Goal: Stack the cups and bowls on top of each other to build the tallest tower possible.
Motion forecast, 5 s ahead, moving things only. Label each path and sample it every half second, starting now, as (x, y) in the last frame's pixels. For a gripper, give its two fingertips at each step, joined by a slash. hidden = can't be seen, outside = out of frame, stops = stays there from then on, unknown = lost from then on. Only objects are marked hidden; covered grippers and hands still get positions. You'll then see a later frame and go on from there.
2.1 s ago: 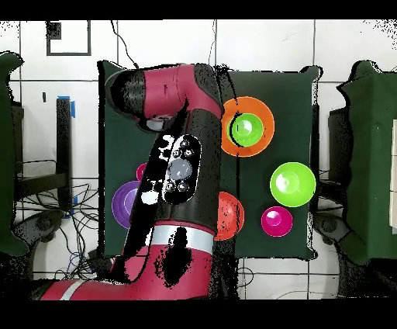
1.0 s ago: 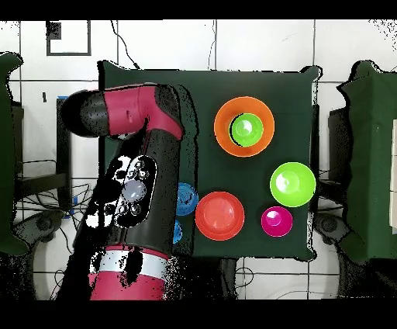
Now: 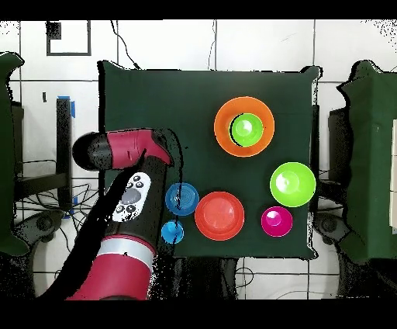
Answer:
small pink cup: hidden hidden hidden hidden hidden hidden (145, 172) (138, 171) (136, 174) (139, 174) (135, 180)
purple bowl: hidden (136, 205) (136, 205) (136, 207) (136, 207) (136, 207) (136, 208) (135, 209) (135, 209) (135, 210) (136, 213)
gripper: (144, 137)/(154, 144) (152, 156)/(161, 162) (155, 163)/(165, 169) (151, 160)/(160, 167) (149, 159)/(159, 167) (155, 164)/(165, 172) (152, 165)/(162, 172) (143, 164)/(153, 170) (140, 169)/(150, 174) (146, 180)/(149, 181) (146, 182)/(146, 182)

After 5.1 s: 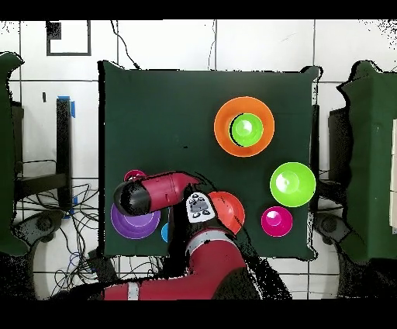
small pink cup: (135, 181) (137, 172) (160, 141) (198, 107) (224, 84) (251, 73) (268, 80) (264, 93) (251, 103) (242, 112) (244, 115)
gripper: (146, 182)/(146, 182) (146, 175)/(146, 175) (176, 144)/(176, 144) (215, 114)/(215, 114) (244, 90)/(244, 90) (272, 75)/(272, 75) (290, 87)/(290, 87) (277, 101)/(277, 101) (261, 107)/(261, 107) (255, 115)/(255, 115) (259, 119)/(259, 119)

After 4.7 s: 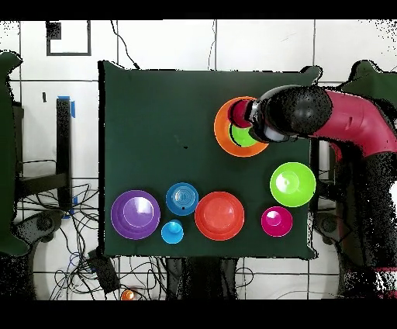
small pink cup: (243, 114) (245, 117) (243, 119) (233, 122) (234, 125) (246, 126) (252, 127) (249, 131) (245, 134) (248, 132) (253, 130)
gripper: (257, 117)/(257, 117) (259, 119)/(259, 119) (255, 121)/(255, 121) (243, 124)/(243, 124) (245, 128)/(245, 128) (255, 129)/(255, 129) (265, 129)/(265, 129) (260, 133)/(260, 133) (254, 137)/(254, 137) (260, 134)/(260, 134) (264, 132)/(264, 132)

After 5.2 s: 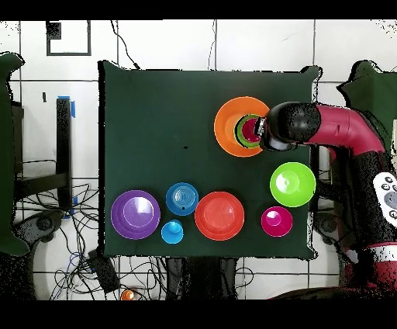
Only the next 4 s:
small pink cup: (254, 130) (254, 129) (254, 129) (252, 129) (251, 128) (249, 128) (247, 129) (242, 132) (244, 130)
gripper: (265, 132)/(265, 132) (265, 132)/(265, 132) (264, 131)/(264, 131) (263, 131)/(263, 131) (262, 131)/(262, 131) (260, 130)/(260, 130) (259, 130)/(259, 130) (252, 129)/(264, 133) (251, 131)/(263, 134)

